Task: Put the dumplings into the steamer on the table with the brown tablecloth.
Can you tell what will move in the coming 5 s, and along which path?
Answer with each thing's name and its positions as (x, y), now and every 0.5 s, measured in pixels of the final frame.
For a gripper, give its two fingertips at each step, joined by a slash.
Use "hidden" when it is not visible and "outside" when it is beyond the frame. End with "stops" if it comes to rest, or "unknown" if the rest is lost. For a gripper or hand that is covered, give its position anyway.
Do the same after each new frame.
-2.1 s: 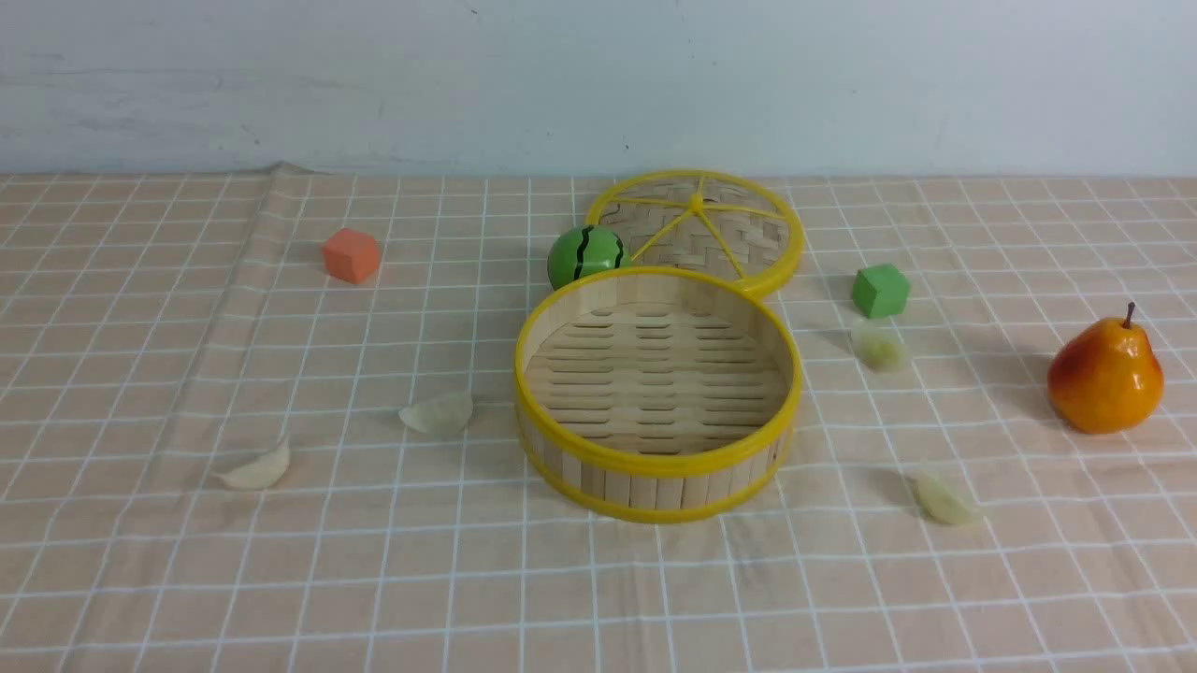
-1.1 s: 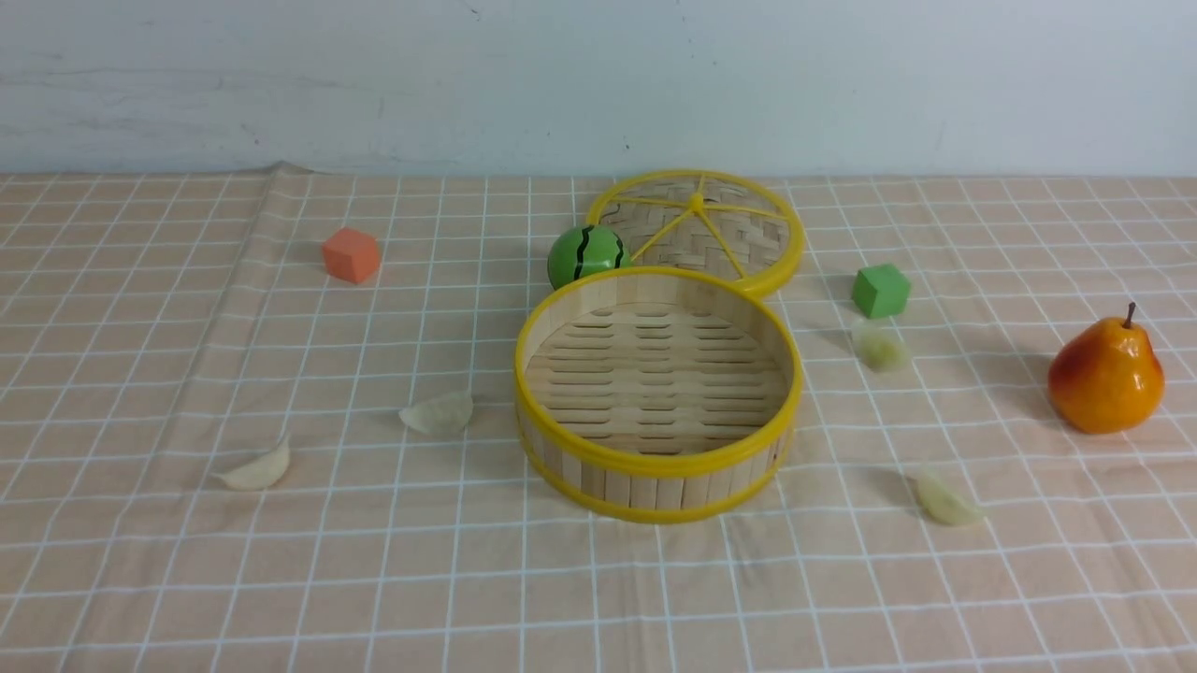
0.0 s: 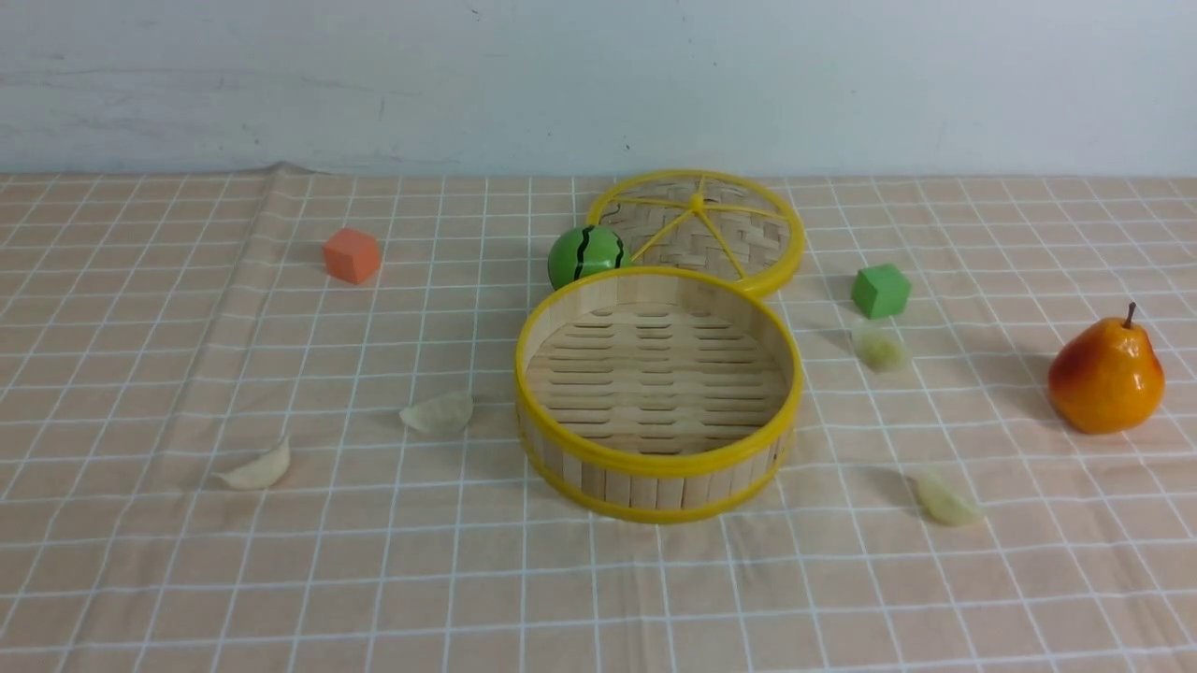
white dumpling: (438, 413) (438, 413) (438, 413) (438, 413) (504, 352) (565, 304) (602, 318) (613, 336) stops
white dumpling: (256, 467) (256, 467) (256, 467) (256, 467) (256, 467) (256, 467) (256, 467) (256, 467) (261, 467) (266, 466) (292, 448)
robot's left gripper: outside (220, 305)/(220, 305) (433, 343)/(433, 343) (428, 365)/(480, 396) (420, 384)/(457, 397) (562, 295)/(598, 288) (551, 233)/(617, 251) (227, 401)/(301, 418) (249, 478)/(262, 481) (272, 434)/(282, 436) (251, 474)/(284, 480)
robot's right gripper: outside outside (1178, 530)/(1182, 529) (1174, 517)/(1180, 517) (1162, 518)/(1170, 517) (1159, 516)/(1170, 515) (1155, 519)/(1168, 518) (1152, 520)/(1167, 519) stops

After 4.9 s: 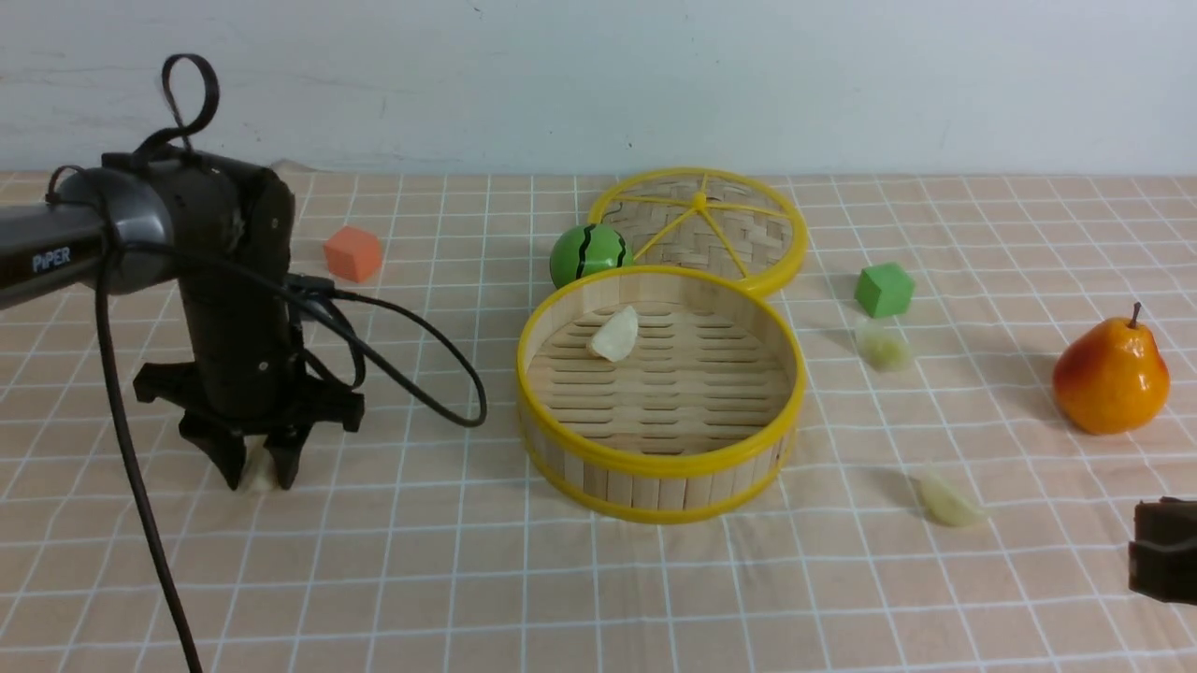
white dumpling: (262, 467) (412, 372) hidden hidden hidden (619, 394) stops
pale green dumpling: (881, 348) (881, 348) (881, 348) (881, 348) (881, 348) (864, 326) (777, 262) (696, 344) stops
pale green dumpling: (946, 499) (946, 499) (946, 499) (946, 499) (946, 499) (946, 499) (946, 499) (946, 499) (947, 499) (951, 499) (886, 474)
robot's left gripper: (241, 465)/(289, 473) (409, 377)/(441, 382) (591, 406)/(624, 423) (521, 173)/(539, 181) (217, 202)/(217, 202) outside outside (0, 595)/(0, 595) outside (5, 596)/(6, 596) (17, 586)/(20, 587)
robot's right gripper: (1145, 521)/(1166, 520) (1141, 521)/(1164, 520) (1134, 523)/(1158, 523) (1041, 437)/(1073, 430) (868, 333)/(929, 308) (848, 354)/(879, 349) (711, 258)/(741, 251) (675, 320)/(736, 311) (904, 330)/(974, 308) (917, 513)/(959, 494) (743, 323)/(774, 312)

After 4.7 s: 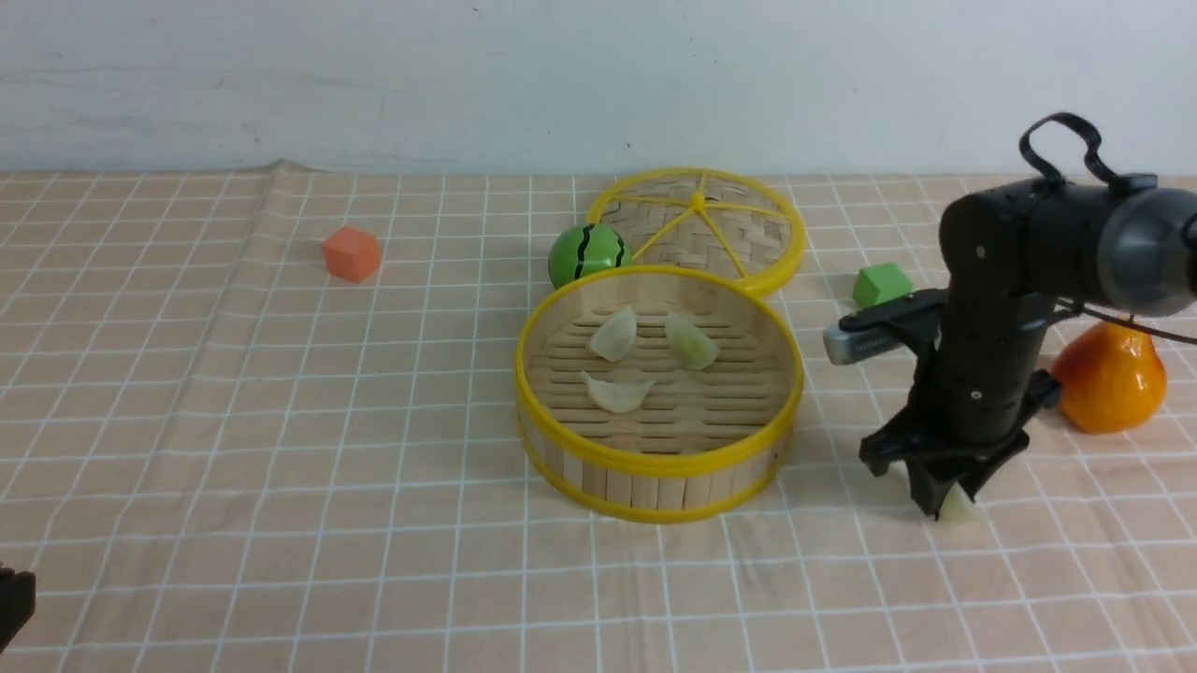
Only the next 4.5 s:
pale green dumpling: (952, 499) (841, 457) (731, 415) (686, 398) stops
robot's left gripper: (7, 597)/(9, 597) (20, 583)/(23, 584) (19, 581)/(26, 583) (17, 581)/(28, 584) (15, 581)/(29, 585) (9, 586)/(28, 591) (5, 588)/(28, 593) (5, 587)/(28, 594) outside outside
robot's right gripper: (922, 501)/(953, 488) (682, 359)/(709, 345) (760, 137)/(817, 118) outside outside outside outside stops

